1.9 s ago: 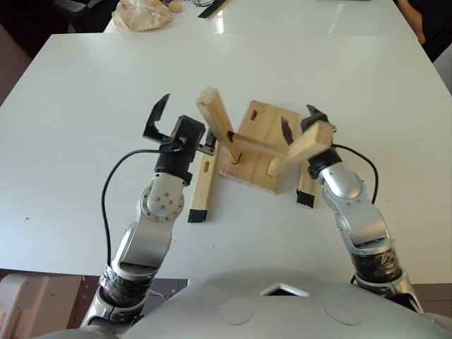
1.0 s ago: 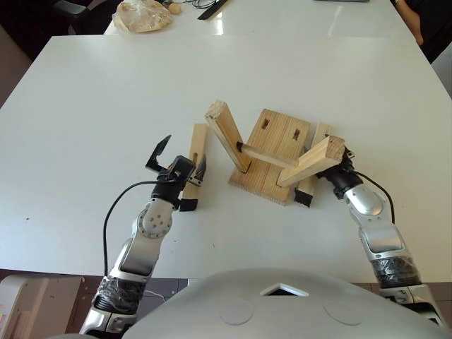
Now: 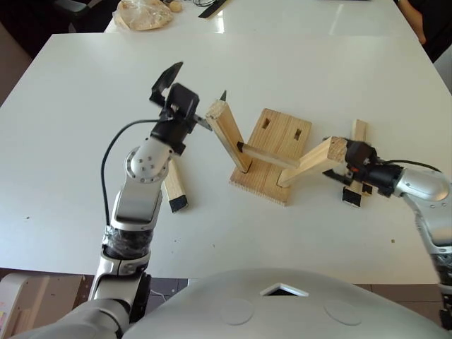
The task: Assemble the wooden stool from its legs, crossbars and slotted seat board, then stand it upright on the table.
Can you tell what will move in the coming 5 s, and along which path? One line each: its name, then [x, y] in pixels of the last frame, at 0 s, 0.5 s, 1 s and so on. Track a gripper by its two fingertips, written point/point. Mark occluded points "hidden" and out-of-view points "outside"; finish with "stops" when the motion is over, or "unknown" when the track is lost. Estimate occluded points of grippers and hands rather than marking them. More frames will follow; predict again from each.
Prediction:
wooden stool seat with two legs attached: [272, 154] [298, 160] [295, 137] [264, 150] [252, 155] [251, 154] [253, 146] [256, 137] [259, 137] [261, 137] [263, 137]
slotted wooden leg with black tip: [169, 171] [167, 167] [167, 167] [155, 173] [150, 176] stops
left gripper: [183, 62]/[226, 90] [239, 77]/[275, 114] [254, 93]/[283, 133] [254, 98]/[284, 136] [212, 99]/[242, 133] [194, 120]/[213, 152] [202, 133]/[218, 165] [206, 132]/[224, 163] [200, 134]/[222, 163] [195, 137]/[220, 164] [193, 139]/[220, 165]
right gripper: [322, 172]/[323, 139] [302, 223]/[302, 196] [292, 182]/[298, 158] [294, 166]/[295, 143] [293, 189]/[295, 164] [279, 202]/[283, 179] [275, 183]/[281, 162] [287, 163]/[295, 144] [314, 165]/[325, 152] [341, 168]/[354, 159] [355, 169]/[374, 162]

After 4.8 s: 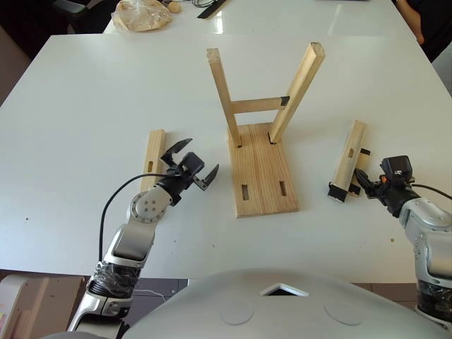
wooden crossbar with black ends: [360, 172] [377, 175] [394, 178] [397, 179] [397, 179] [390, 175] [355, 155] [302, 123] [260, 102] [258, 124] [244, 136]
left gripper: [192, 138]/[219, 164] [194, 141]/[221, 166] [197, 143]/[223, 168] [196, 145]/[223, 169] [193, 145]/[220, 169] [191, 141]/[220, 165] [211, 127]/[237, 156] [246, 105]/[266, 143] [273, 91]/[288, 132] [270, 104]/[279, 131] [254, 112]/[259, 129]
right gripper: [355, 169]/[370, 163] [356, 168]/[379, 159] [356, 168]/[387, 155] [378, 178]/[407, 173] [380, 182]/[406, 185] [379, 182]/[399, 186] [357, 172]/[370, 169] [320, 154]/[327, 141] [291, 143]/[292, 121] [289, 156]/[288, 135] [289, 154]/[288, 134]

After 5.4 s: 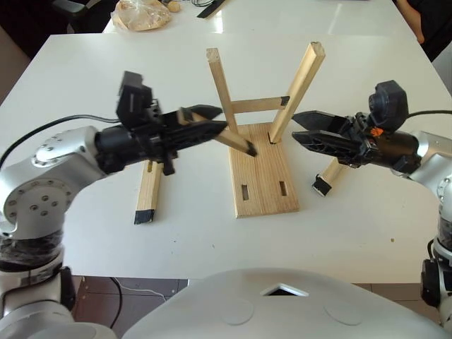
slotted wooden leg with black tip: [150, 176] [161, 176] [168, 175] [167, 175] [166, 176] [166, 178] [168, 179] [172, 179] [177, 185] stops
wooden crossbar with black ends: [218, 132] [167, 162] [136, 173] [140, 164] [144, 158] [148, 157] [153, 159] [157, 158] [164, 163] [155, 167] [155, 167]
left gripper: [222, 110]/[228, 124] [174, 145]/[179, 159] [145, 159]/[149, 172] [149, 151]/[153, 163] [154, 146]/[157, 158] [159, 146]/[162, 158] [165, 147]/[169, 159] [169, 144]/[173, 155] [180, 164]/[191, 179] [148, 102]/[160, 118] [164, 106]/[177, 120]
right gripper: [292, 134]/[292, 117] [295, 136]/[298, 121] [297, 139]/[302, 124] [294, 140]/[300, 124] [291, 139]/[297, 123] [290, 138]/[295, 123] [287, 140]/[293, 125] [285, 144]/[291, 129] [283, 146]/[288, 130] stops

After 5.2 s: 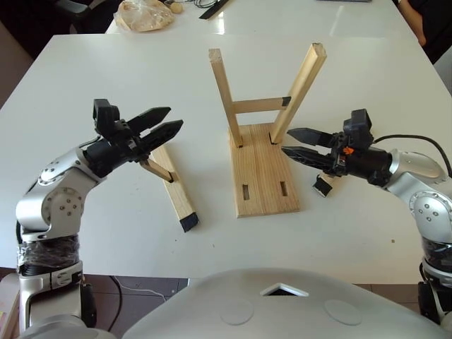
slotted wooden leg with black tip: [174, 186] [173, 186] [166, 184] [153, 178] [153, 178] [153, 178] [156, 164] [180, 119] [276, 55] [297, 79] [318, 102]
wooden crossbar with black ends: [155, 167] [154, 168] [152, 166] [141, 157] [141, 157] [141, 157] [142, 147] [139, 94] [170, 13] [192, 48] [214, 84]
left gripper: [171, 108]/[184, 121] [177, 79]/[193, 100] [198, 209]/[207, 232] [127, 184]/[138, 204] [127, 159]/[139, 177] [138, 172]/[143, 192] [139, 164]/[148, 179] [152, 130]/[167, 150] [216, 83]/[234, 130] [231, 107]/[247, 147] [246, 131]/[259, 163]
right gripper: [281, 148]/[287, 131] [280, 152]/[286, 135] [281, 160]/[288, 144] [283, 167]/[290, 151] [283, 169]/[289, 152] [279, 167]/[285, 150] [279, 166]/[285, 148] [289, 147]/[292, 125] [300, 118]/[295, 77] [288, 126]/[283, 89] [275, 134]/[272, 102]

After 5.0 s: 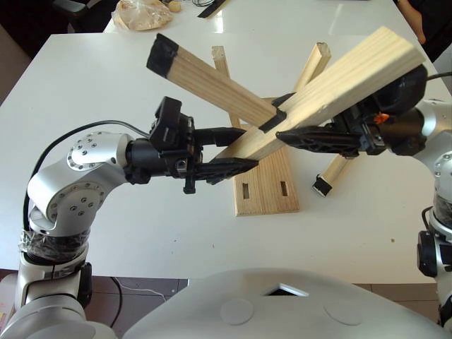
wooden stool seat with two legs attached: [265, 136] [265, 136] [265, 136] [263, 135] [257, 134] [251, 133] [237, 125] [239, 123] [244, 123] stops
slotted wooden leg with black tip: [318, 102] [323, 122] [328, 142] [327, 155] [317, 158] [308, 161] [288, 145] [286, 147] [289, 151] stops
wooden crossbar with black ends: [214, 84] [237, 114] [261, 143] [272, 162] [265, 166] [258, 169] [243, 155] stops
left gripper: [246, 131]/[259, 163] [233, 140]/[245, 169] [219, 149]/[231, 175] [211, 154]/[222, 178] [210, 153]/[221, 177] [208, 153]/[220, 176] [206, 155]/[219, 177] [191, 158]/[205, 177] [176, 160]/[191, 176] [174, 163]/[191, 178] [173, 167]/[190, 181]
right gripper: [275, 134]/[272, 102] [288, 150]/[285, 121] [302, 165]/[298, 140] [306, 175]/[303, 152] [299, 177]/[294, 155] [291, 179]/[286, 157] [275, 163]/[270, 144] [281, 172]/[279, 151] [303, 184]/[306, 163] [318, 186]/[326, 167] [334, 186]/[344, 167]

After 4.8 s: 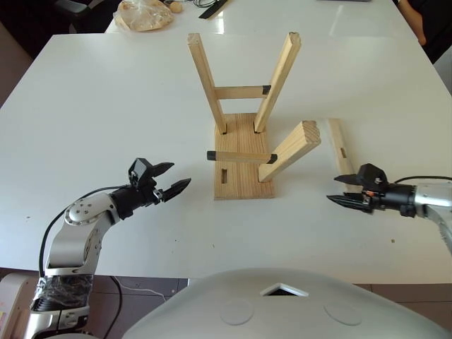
slotted wooden leg with black tip: [344, 160] [338, 162] [337, 162] [336, 162] [336, 151] [337, 133] [337, 115] [316, 80] [282, 65] [252, 72] [245, 56]
left gripper: [174, 164]/[191, 179] [171, 171]/[189, 185] [172, 169]/[189, 183] [173, 167]/[190, 181] [172, 143]/[191, 157] [169, 103]/[192, 120] [167, 62]/[193, 82] [225, 48]/[253, 79] [278, 45]/[305, 91] [277, 39]/[300, 88] [239, 19]/[265, 46]
right gripper: [326, 196]/[333, 179] [345, 172]/[359, 148] [344, 179]/[355, 156] [342, 186]/[352, 163] [343, 179]/[353, 159] [344, 162]/[357, 146] [345, 145]/[361, 134] [341, 136]/[352, 110] [329, 143]/[335, 106] [321, 155]/[326, 118] [330, 143]/[335, 104]

